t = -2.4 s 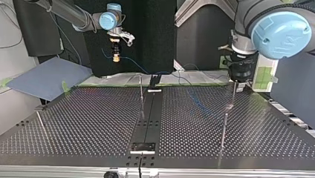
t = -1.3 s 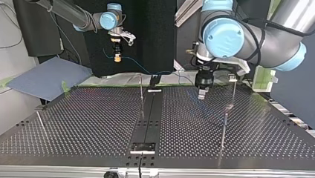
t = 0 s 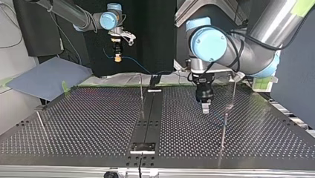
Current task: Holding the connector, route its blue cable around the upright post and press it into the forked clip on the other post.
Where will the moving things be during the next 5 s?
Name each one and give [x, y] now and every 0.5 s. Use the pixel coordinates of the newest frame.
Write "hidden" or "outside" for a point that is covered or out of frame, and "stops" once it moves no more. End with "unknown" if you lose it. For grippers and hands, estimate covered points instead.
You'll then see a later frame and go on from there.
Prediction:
blue cable with connector: [168, 74] [168, 74] [168, 74] [166, 80] [166, 82] [168, 79] [168, 77] [168, 77] [168, 77] [168, 79] [168, 81]
robot's left gripper: [206, 108] [207, 112] [209, 120] [212, 135] [208, 137] [205, 132] [201, 123] [195, 114] [190, 103] [186, 96] [182, 91]

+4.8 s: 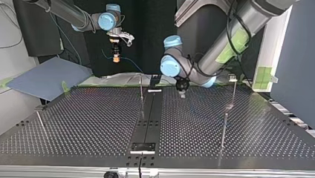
robot's left gripper: [184, 93] [181, 88] [176, 84] [172, 82] [168, 79] [161, 78] stops
robot's right gripper: [117, 58] [117, 58] [117, 58] [117, 58] [118, 58] [118, 58] [119, 58] [120, 58] [123, 58] stops

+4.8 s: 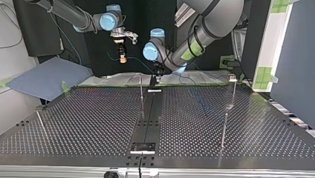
blue cable with connector: [172, 75] [172, 75] [171, 75] [171, 75] [171, 76] [170, 77] [170, 78] [169, 79] [168, 81] [167, 82] [167, 85]
robot's left gripper: [159, 79] [158, 80] [157, 78] [157, 75] [157, 77] [158, 79] [160, 80] [159, 81] [158, 80] [159, 82] [160, 88]
robot's right gripper: [123, 59] [123, 60] [121, 61] [119, 63] [117, 66] [114, 69] [113, 72] [111, 75] [107, 76] [105, 76] [103, 78]

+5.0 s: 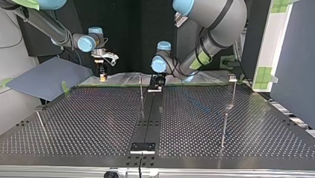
robot's left gripper: [160, 88] [161, 92] [161, 94] [160, 90] [148, 79] [147, 78] [148, 80] [148, 79] [145, 76] [143, 74] [143, 74]
robot's right gripper: [103, 78] [99, 80] [95, 81] stops

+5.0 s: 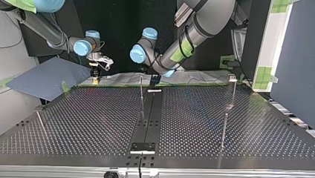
robot's left gripper: [143, 74] [143, 74] [143, 74] [141, 75] [142, 74] [147, 72] [154, 67] [164, 61] [173, 50] [181, 37] [183, 38]
robot's right gripper: [96, 81] [97, 80] [97, 80] [97, 80] [98, 80] [98, 80] [98, 80] [98, 80] [98, 80] [94, 80] [91, 87]

